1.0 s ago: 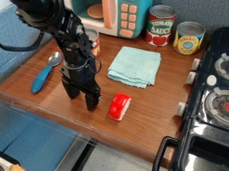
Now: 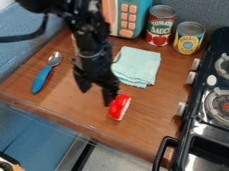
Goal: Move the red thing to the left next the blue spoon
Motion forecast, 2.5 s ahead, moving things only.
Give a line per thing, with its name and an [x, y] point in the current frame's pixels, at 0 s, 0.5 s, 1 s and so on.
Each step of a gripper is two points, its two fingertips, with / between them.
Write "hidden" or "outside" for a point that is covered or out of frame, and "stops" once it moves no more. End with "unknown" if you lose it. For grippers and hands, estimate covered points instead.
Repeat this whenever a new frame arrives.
red and white toy sushi: [120, 107] [120, 107] [120, 107] [110, 99] [73, 81] [61, 86]
black robot gripper: [84, 92]/[108, 106] [104, 97]/[127, 112] [109, 105]/[127, 117] [100, 101]/[115, 111] [63, 82]/[79, 91] [51, 87]/[67, 96]

